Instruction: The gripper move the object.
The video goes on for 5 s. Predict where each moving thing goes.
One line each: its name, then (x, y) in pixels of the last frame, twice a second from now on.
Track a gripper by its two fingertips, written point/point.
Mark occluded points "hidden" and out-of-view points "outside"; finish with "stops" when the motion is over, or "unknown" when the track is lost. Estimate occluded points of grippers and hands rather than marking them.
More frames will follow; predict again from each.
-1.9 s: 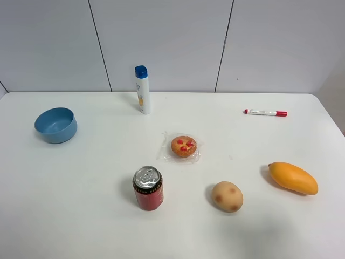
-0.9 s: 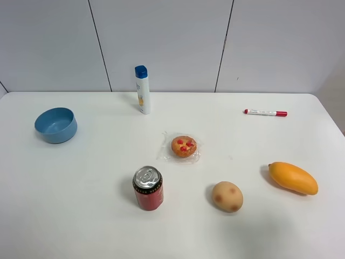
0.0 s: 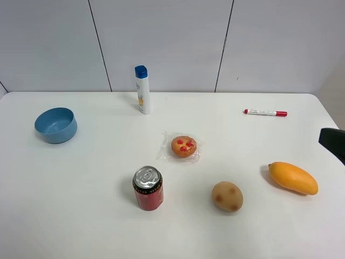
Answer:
black robot gripper: (320, 135)/(344, 111) (276, 123)/(324, 100) (234, 144)/(270, 118) (200, 149)/(238, 124) (178, 170)/(216, 135) (163, 199)/(196, 157) (152, 214)/(181, 172) (137, 211)/(166, 174) (130, 208)/(159, 173) (128, 208)/(157, 173) (130, 204)/(153, 178)

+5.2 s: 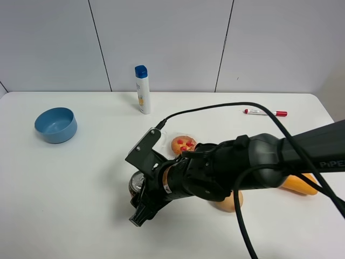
red drink can: (144, 193) (146, 192) (165, 168) (183, 145) (205, 120) (228, 98) (218, 107) (219, 106) (219, 110) stops
black robot gripper: (132, 202)/(151, 181) (133, 201)/(152, 180) (150, 179)/(169, 159) (168, 156)/(186, 138) (189, 130)/(208, 114) (212, 102)/(233, 92) (203, 111)/(224, 101) (202, 105)/(223, 98) (202, 108)/(223, 101) (204, 109)/(227, 98) (229, 106)/(252, 94)

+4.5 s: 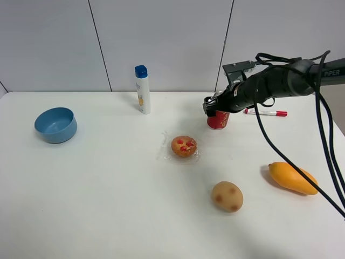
black robot gripper: (203, 109)/(226, 98) (228, 106)/(251, 94) (253, 103)/(277, 91) (277, 99)/(302, 88) outside outside outside outside outside outside outside

